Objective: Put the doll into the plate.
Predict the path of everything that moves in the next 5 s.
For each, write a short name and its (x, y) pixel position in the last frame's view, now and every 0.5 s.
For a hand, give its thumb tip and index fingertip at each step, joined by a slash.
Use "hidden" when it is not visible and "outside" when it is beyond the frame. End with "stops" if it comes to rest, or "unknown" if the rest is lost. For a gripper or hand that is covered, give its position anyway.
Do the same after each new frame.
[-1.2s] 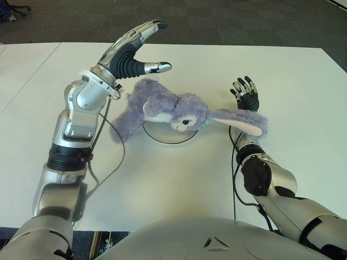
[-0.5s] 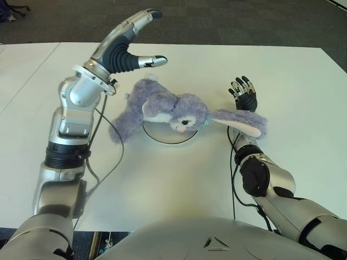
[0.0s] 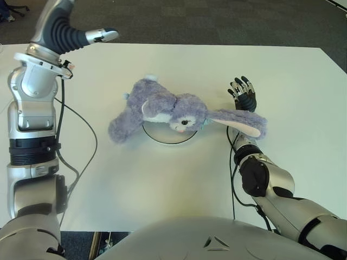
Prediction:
purple plush bunny: (175, 110) (175, 110) (176, 110) (176, 110) (178, 111) (181, 111) (184, 110) (186, 109) stops
black-rimmed white plate: (170, 123) (170, 123) (172, 123) (172, 123) (174, 123) (176, 123) (178, 123) stops
left robot hand: (118, 34)/(89, 0) (82, 50)/(59, 12) (74, 53)/(51, 31) (100, 77)/(84, 69) (114, 82)/(101, 77) (123, 82)/(111, 77) (133, 83)/(120, 76) (140, 84)/(126, 76) stops
right robot hand: (232, 83)/(243, 77) (233, 82)/(243, 76) (236, 82)/(244, 76) (237, 82)/(244, 76) (239, 82)/(246, 77) (242, 82)/(248, 78) stops

